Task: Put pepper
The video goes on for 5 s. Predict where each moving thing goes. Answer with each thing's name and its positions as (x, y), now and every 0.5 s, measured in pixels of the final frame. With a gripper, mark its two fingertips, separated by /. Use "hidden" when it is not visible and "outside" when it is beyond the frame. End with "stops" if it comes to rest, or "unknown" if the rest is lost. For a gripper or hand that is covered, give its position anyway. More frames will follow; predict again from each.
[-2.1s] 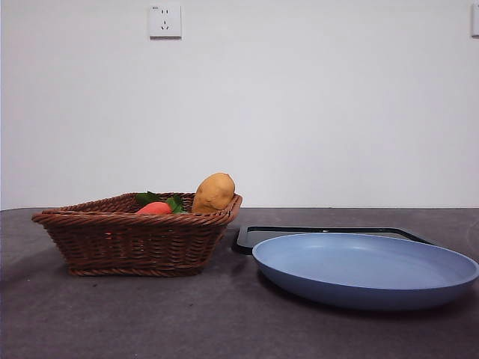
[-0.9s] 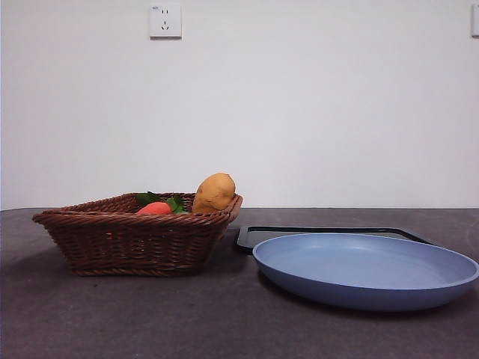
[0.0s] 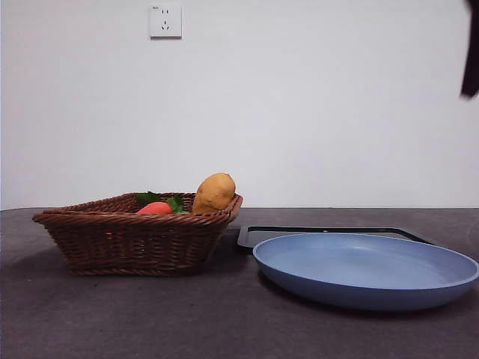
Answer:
blue plate: (365, 269) (365, 269) (366, 267) (375, 205) (381, 110) (383, 87) (383, 86) (382, 93) (362, 121) (312, 140) (313, 142)
green pepper: hidden hidden hidden hidden hidden hidden hidden hidden (187, 111) (276, 73) (300, 125)
left gripper: outside outside outside (70, 82)/(106, 47) (142, 153)/(180, 143) (161, 216)/(200, 215) (168, 224)/(195, 223) (170, 205)/(189, 204) (196, 105)/(226, 107) (283, 66)/(317, 63) (296, 127)/(333, 125)
right gripper: (466, 96)/(478, 105) (413, 222)/(454, 234) (424, 264)/(448, 271) (439, 183)/(451, 191) (456, 90)/(467, 98) (462, 67)/(474, 76) (463, 67)/(474, 76) (461, 73)/(472, 82) (439, 104)/(450, 112) (389, 131)/(399, 138) (389, 132)/(400, 140)

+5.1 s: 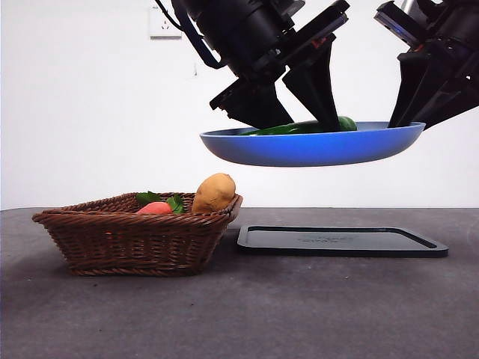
blue plate: (313, 142) (329, 144) (336, 197) (328, 225) stops
green pepper: (303, 131) (328, 133) (333, 190) (326, 220) stops
left gripper: (298, 135)/(335, 132) (234, 0)/(269, 4) outside outside outside outside outside outside outside outside outside
right gripper: (389, 132)/(400, 140) (403, 136)/(413, 143) (398, 192)/(406, 198) (384, 222)/(395, 228) (400, 172)/(417, 180) (436, 62)/(457, 73) outside outside outside outside outside

